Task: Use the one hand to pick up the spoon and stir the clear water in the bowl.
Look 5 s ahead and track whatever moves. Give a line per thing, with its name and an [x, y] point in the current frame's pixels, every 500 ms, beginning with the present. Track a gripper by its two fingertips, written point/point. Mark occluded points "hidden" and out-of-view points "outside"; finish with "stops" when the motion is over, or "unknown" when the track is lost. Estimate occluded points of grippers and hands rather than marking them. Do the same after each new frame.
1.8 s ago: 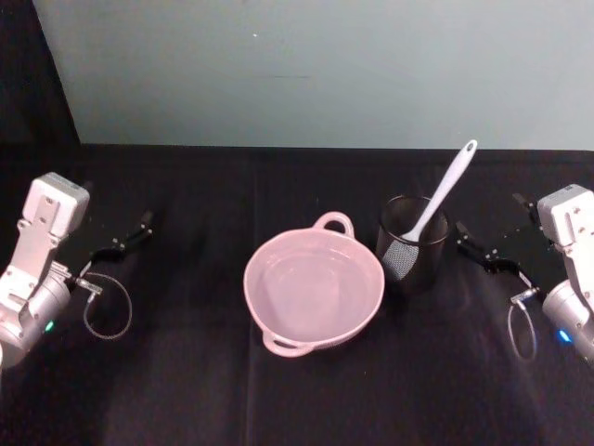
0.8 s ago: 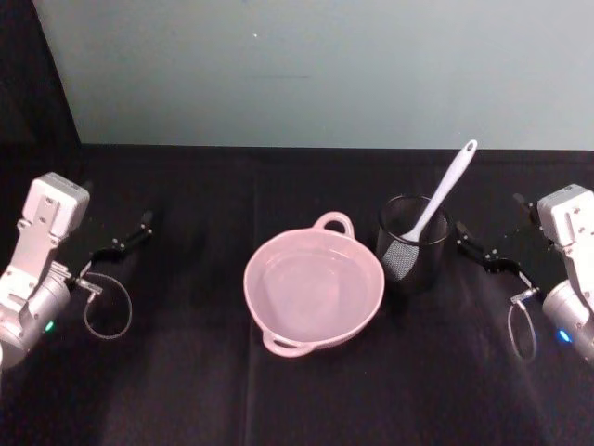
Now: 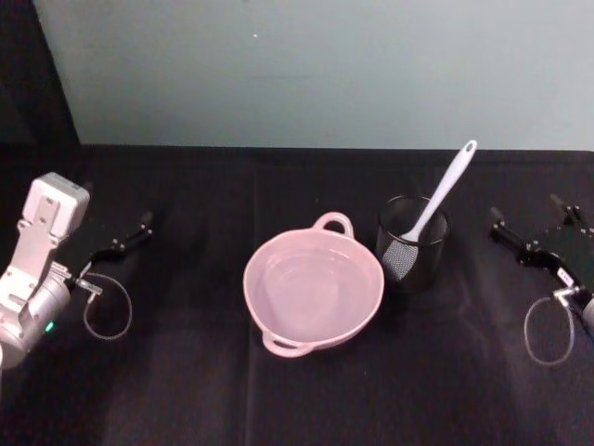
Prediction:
white silicone spoon: [428, 215] [428, 215] [428, 215] [428, 215] [428, 215] [428, 210] [431, 186] [434, 163] [426, 149] [403, 149] [380, 150]
robot's right gripper: [491, 214]/[547, 201] [467, 187]/[499, 200] [453, 153]/[474, 171] [443, 145]/[462, 160] [453, 148]/[463, 155] [458, 145]/[461, 147] [439, 121]/[443, 120] [431, 88]/[437, 85] [438, 71]/[444, 68] [438, 72]/[444, 69] [372, 78]/[377, 73]

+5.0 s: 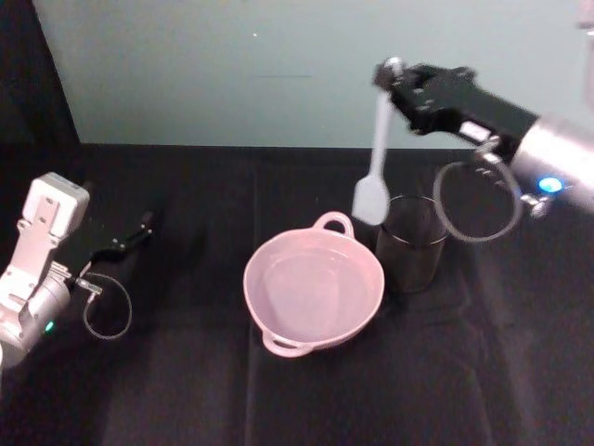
white silicone spoon: [380, 150] [335, 198] [299, 232] [308, 213] [333, 216] [297, 236] [289, 233] [327, 217] [349, 214] [343, 211] [337, 208]
robot's right gripper: [372, 78]/[377, 73] [305, 143]/[310, 139] [280, 179]/[285, 174] [301, 146]/[307, 142] [329, 160]/[335, 156] [271, 200]/[276, 195] [271, 171]/[277, 167] [334, 142]/[340, 138] [323, 174]/[328, 169] [261, 193]/[266, 188] [283, 164]/[288, 160]

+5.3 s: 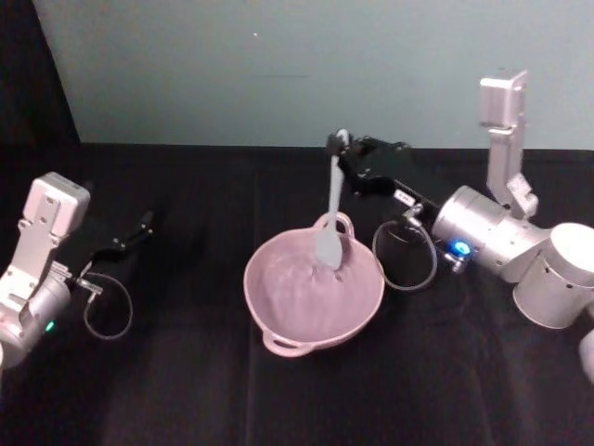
white silicone spoon: [333, 206] [332, 229] [291, 242] [297, 226] [331, 214] [326, 225] [287, 238] [293, 229] [329, 219] [319, 227] [277, 247]
robot's right gripper: [327, 144]/[332, 141] [331, 162]/[337, 158] [267, 190]/[272, 185] [270, 168]/[275, 164] [340, 143]/[346, 140] [313, 171]/[318, 166] [257, 189]/[262, 183] [282, 161]/[288, 156] [341, 146]/[346, 143] [294, 182]/[300, 177] [241, 199]/[246, 193]

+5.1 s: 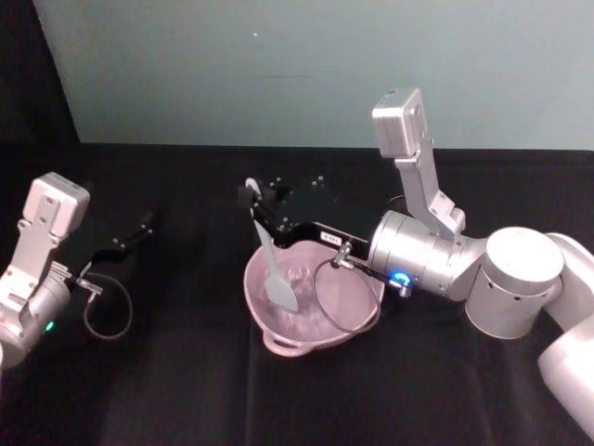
white silicone spoon: [269, 251] [311, 220] [344, 215] [301, 250] [282, 243] [297, 224] [332, 216] [314, 236] [274, 250] [272, 240] [299, 234]
robot's right gripper: [241, 194]/[246, 188] [295, 154]/[301, 151] [331, 152]/[336, 148] [272, 196]/[277, 191] [241, 186]/[247, 181] [277, 159]/[283, 156] [326, 146]/[331, 143] [297, 176]/[303, 171] [238, 194]/[243, 188] [240, 173]/[245, 168] [302, 150]/[307, 146]

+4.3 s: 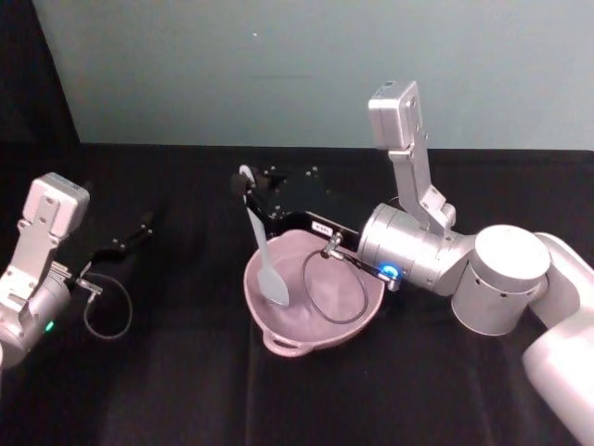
white silicone spoon: [262, 242] [288, 237] [315, 231] [298, 243] [332, 193] [391, 155] [430, 161] [433, 192] [425, 209] [428, 217] [435, 219]
robot's right gripper: [235, 182]/[240, 176] [266, 158]/[271, 154] [323, 152]/[328, 148] [267, 189]/[272, 184] [309, 130]/[315, 125] [395, 74]/[402, 70] [445, 81]/[452, 79] [453, 120]/[458, 119] [441, 142]/[446, 142] [450, 152]/[462, 153] [439, 196]/[469, 195]

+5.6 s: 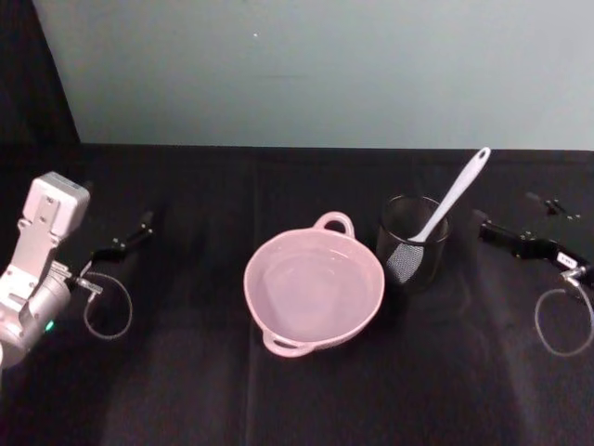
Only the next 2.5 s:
robot's right gripper: [474, 219]/[523, 201] [481, 209]/[534, 182] [470, 224]/[519, 200] stops

